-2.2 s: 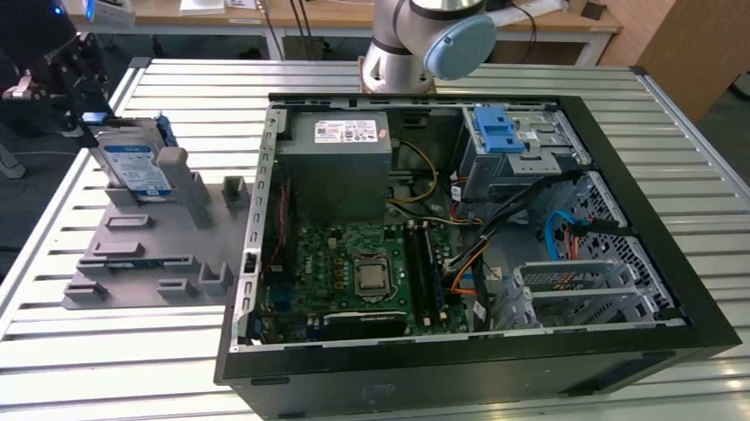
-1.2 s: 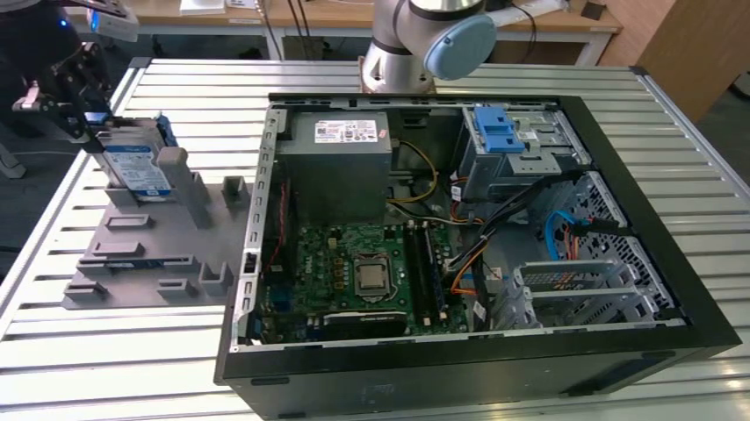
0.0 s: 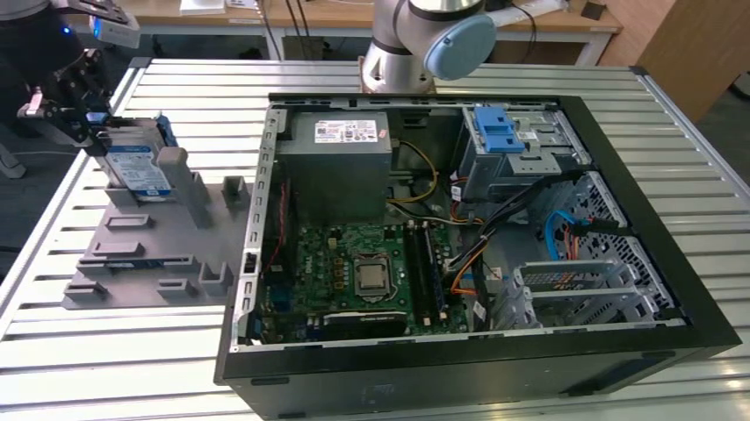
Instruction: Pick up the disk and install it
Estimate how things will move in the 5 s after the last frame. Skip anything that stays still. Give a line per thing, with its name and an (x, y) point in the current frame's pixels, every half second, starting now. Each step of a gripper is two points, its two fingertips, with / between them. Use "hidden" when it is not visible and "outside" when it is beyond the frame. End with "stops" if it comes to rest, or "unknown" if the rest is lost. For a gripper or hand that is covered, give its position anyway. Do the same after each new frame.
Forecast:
hard drive in blue caddy: (138, 161) (138, 161) (138, 161) (138, 161) (137, 160) (136, 158) (135, 156) (133, 152) (130, 147) (127, 143) (125, 140)
black robot gripper: (102, 154)/(114, 134) (103, 153)/(111, 137) (104, 152)/(110, 139) (104, 152)/(110, 139) (103, 150)/(109, 137) (101, 148)/(107, 135) (99, 146)/(105, 133) (96, 142)/(101, 129) (92, 136)/(98, 123) (89, 130)/(95, 118) (86, 127)/(92, 115)

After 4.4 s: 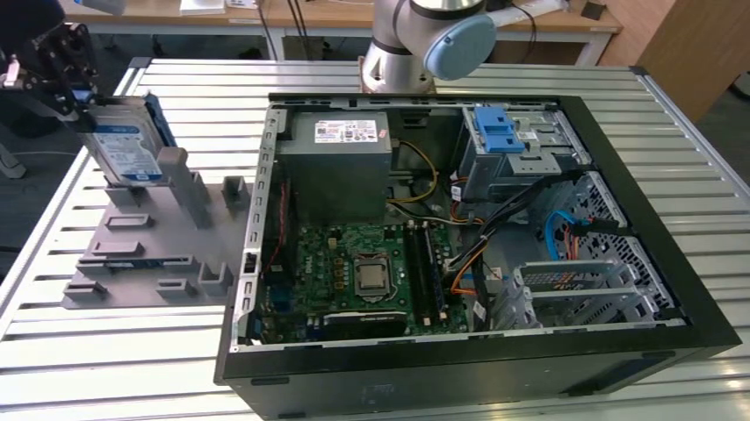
hard drive in blue caddy: (128, 144) (126, 141) (124, 138) (122, 135) (121, 133) (120, 130) (118, 127) (116, 123) (114, 119) (111, 116) (109, 111)
black robot gripper: (89, 131)/(95, 118) (87, 128)/(93, 115) (85, 125)/(91, 112) (83, 122)/(89, 109) (81, 119)/(87, 106) (79, 116)/(85, 103) (77, 113)/(83, 101) (75, 108)/(81, 96) (72, 104)/(78, 91) (69, 99)/(75, 87) (66, 94)/(72, 82)

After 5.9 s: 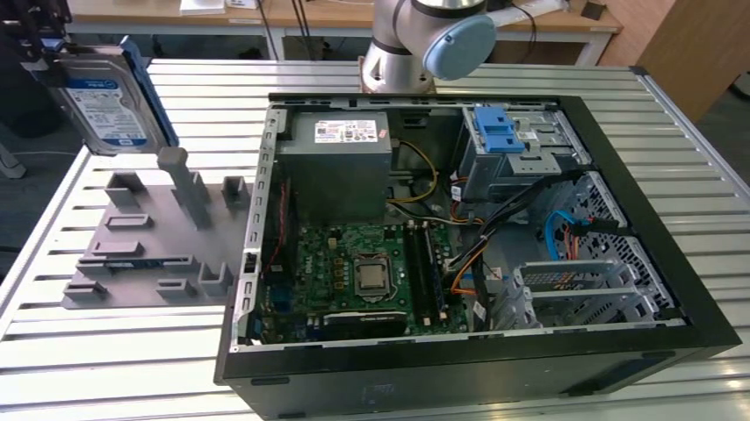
hard drive in blue caddy: (105, 103) (103, 98) (100, 92) (98, 87) (95, 82) (92, 77) (89, 72) (87, 67) (84, 62) (82, 56) (79, 50)
black robot gripper: (60, 85)/(66, 72) (56, 80)/(62, 67) (53, 74)/(58, 61) (49, 68)/(55, 55) (45, 62)/(51, 49) (41, 56)/(47, 43) (37, 50)/(43, 37) (34, 44)/(39, 32) (30, 39)/(36, 26) (26, 33)/(31, 21) (21, 26)/(27, 14)

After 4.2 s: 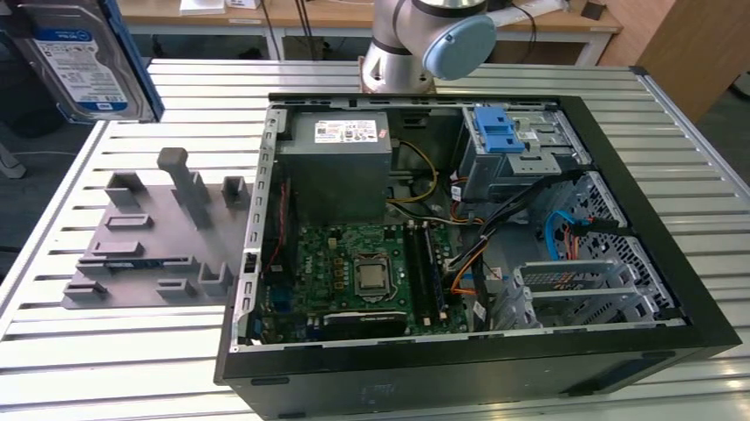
hard drive in blue caddy: (83, 60) (81, 54) (77, 47) (74, 40) (70, 33) (66, 27) (64, 28) (60, 32) (56, 38) (56, 41) (60, 44)
black robot gripper: (28, 37)/(34, 25) (24, 31)/(30, 18) (20, 23)/(25, 11) (15, 15)/(21, 3) (10, 8)/(16, 1) (6, 2)/(12, 0) outside outside outside outside outside

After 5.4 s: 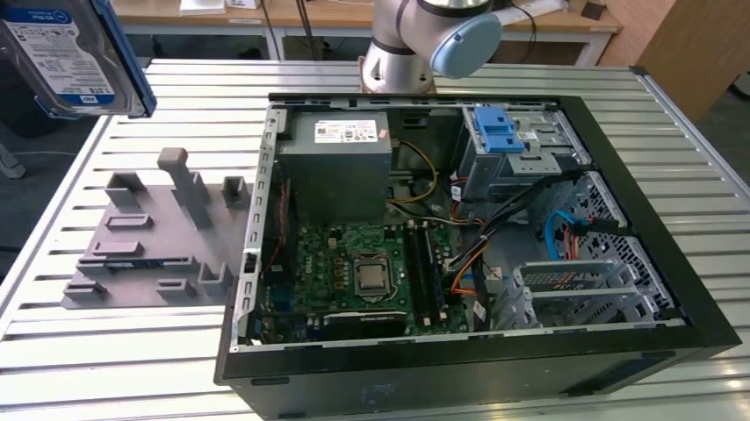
hard drive in blue caddy: (63, 46) (59, 39) (57, 34) (54, 32) (53, 34) (56, 36) (59, 39) (64, 42) (69, 44) (76, 46) (84, 48)
black robot gripper: (0, 18)/(5, 5) outside outside outside outside outside outside outside outside (7, 16)/(14, 3) (15, 17)/(22, 4)

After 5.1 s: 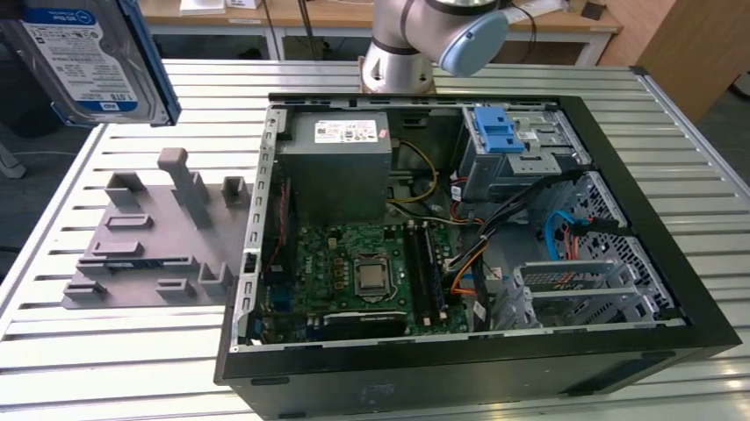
hard drive in blue caddy: (86, 48) (96, 50) (105, 51) (113, 52) (119, 54) (126, 55) (132, 56) (138, 57) (145, 59) (151, 61) (158, 63)
black robot gripper: (16, 18)/(23, 5) (29, 20)/(36, 7) (38, 22)/(45, 8) (47, 24)/(55, 10) (55, 24)/(62, 10) (62, 26)/(69, 12) (69, 27)/(76, 13) (76, 29)/(83, 15) (83, 31)/(90, 17) (90, 33)/(97, 19) (99, 35)/(106, 21)

